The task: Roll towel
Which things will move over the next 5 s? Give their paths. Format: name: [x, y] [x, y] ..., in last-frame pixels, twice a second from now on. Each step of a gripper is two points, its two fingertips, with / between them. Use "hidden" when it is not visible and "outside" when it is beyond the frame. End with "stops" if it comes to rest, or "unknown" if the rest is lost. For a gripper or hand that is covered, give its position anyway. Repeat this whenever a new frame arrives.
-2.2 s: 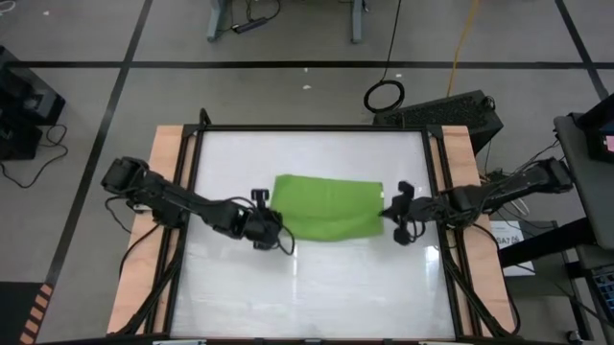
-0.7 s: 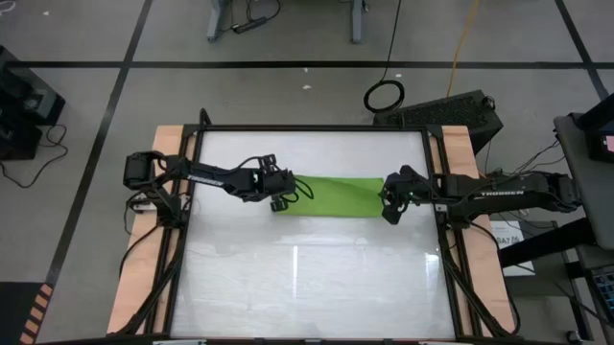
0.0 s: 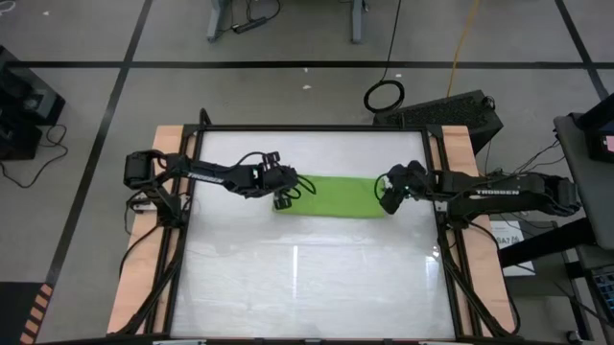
robot's left gripper: [289, 173]/[290, 179] [293, 176]/[295, 184] [294, 182]/[296, 190] stops
robot's right gripper: [381, 189]/[388, 181] [386, 206]/[392, 200] [382, 211]/[386, 206] [381, 209]/[384, 206] [383, 209]/[383, 209] [385, 209]/[389, 205] [382, 209]/[386, 205] [383, 207]/[384, 206] [382, 208]/[382, 208] [385, 220]/[385, 220] [384, 234]/[385, 230]

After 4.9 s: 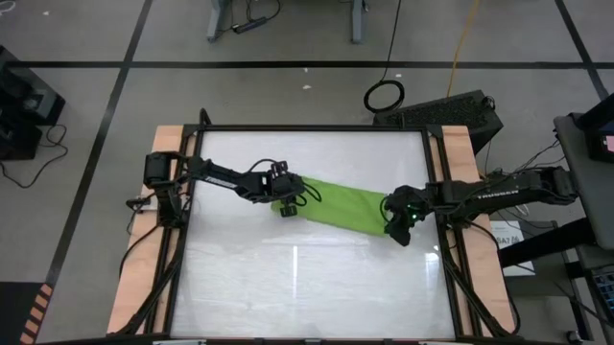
green towel: [331, 205] [331, 205] [329, 207] [327, 215] [325, 216] [325, 216] [323, 222] [322, 226] [325, 223] stops
robot's left gripper: [295, 182]/[296, 190] [295, 182]/[296, 190] [302, 173]/[302, 181] [302, 190]/[302, 198] [293, 189]/[295, 197] [298, 201]/[301, 209] [293, 192]/[296, 199] [294, 178]/[297, 186] [298, 208]/[300, 216] [302, 206]/[303, 213] [310, 186]/[310, 194]
robot's right gripper: [384, 232]/[385, 230] [378, 227]/[379, 219] [369, 220]/[371, 212] [359, 244]/[360, 238] [355, 252]/[355, 244] [352, 232]/[353, 224] [352, 241]/[352, 233] [346, 256]/[345, 248] [342, 254]/[342, 246] [345, 254]/[345, 245] [332, 255]/[333, 247]

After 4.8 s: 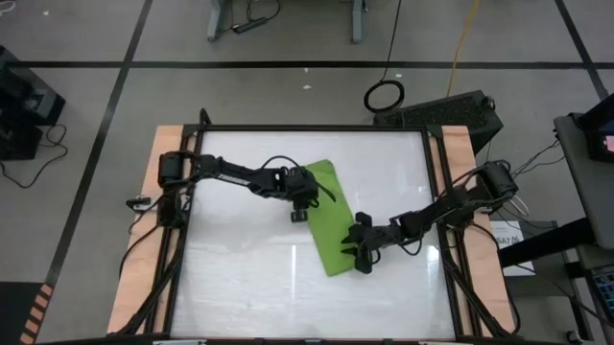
robot's left gripper: [308, 194]/[308, 202] [311, 183]/[311, 191] [315, 192]/[314, 200] [312, 228]/[309, 236] [310, 251]/[306, 259] [316, 255]/[312, 263] [310, 260]/[306, 268] [303, 260]/[299, 269] [303, 266]/[300, 275] [307, 267]/[305, 275] [306, 276]/[306, 276]
robot's right gripper: [342, 252]/[343, 244] [323, 259]/[322, 251] [335, 253]/[334, 244] [348, 281]/[344, 272] [343, 284]/[338, 273] [340, 279]/[336, 271] [338, 271]/[338, 270] [339, 268]/[339, 268] stops

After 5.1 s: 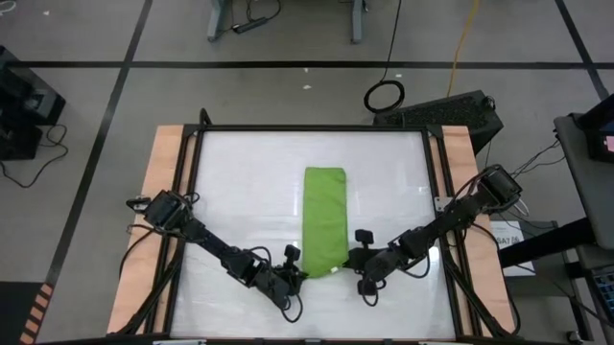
robot's left gripper: [306, 275]/[306, 276] [314, 274]/[314, 274] [314, 278]/[314, 279] [314, 272]/[314, 272] [310, 269]/[310, 270] [311, 265]/[311, 266] [310, 266]/[310, 266] [309, 267]/[309, 267] [310, 269]/[310, 269] [311, 260]/[311, 268] [311, 273]/[307, 282]
robot's right gripper: [343, 265]/[343, 265] [350, 269]/[350, 269] [353, 272]/[353, 272] [358, 272]/[358, 271] [357, 267]/[356, 266] [361, 273]/[358, 262] [355, 274]/[352, 267] [351, 269]/[348, 263] [348, 265]/[348, 264] [348, 269]/[348, 269] [349, 272]/[349, 272]

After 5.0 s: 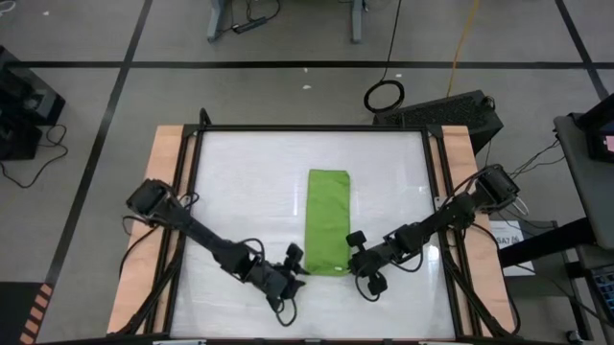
robot's left gripper: [311, 273]/[307, 282] [312, 264]/[307, 272] [311, 265]/[305, 272] [308, 269]/[307, 270] stops

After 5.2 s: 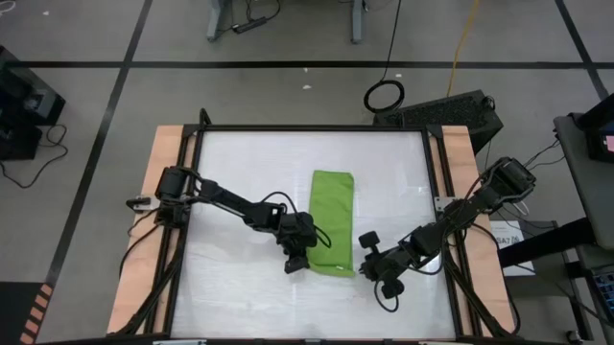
robot's left gripper: [309, 267]/[309, 267] [308, 267]/[308, 268] [309, 267]/[309, 267] [309, 267]/[309, 267] [309, 267]/[309, 267] [309, 271]/[309, 271] [307, 272]/[306, 276] [307, 264]/[304, 273] [309, 273]/[305, 281] [314, 262]/[306, 278] [310, 268]/[307, 274]
robot's right gripper: [360, 272]/[360, 271] [349, 280]/[348, 279] [354, 281]/[352, 275] [355, 281]/[351, 273] [352, 277]/[350, 272] [348, 268]/[348, 267] [350, 274]/[350, 274] [347, 272]/[347, 272] stops

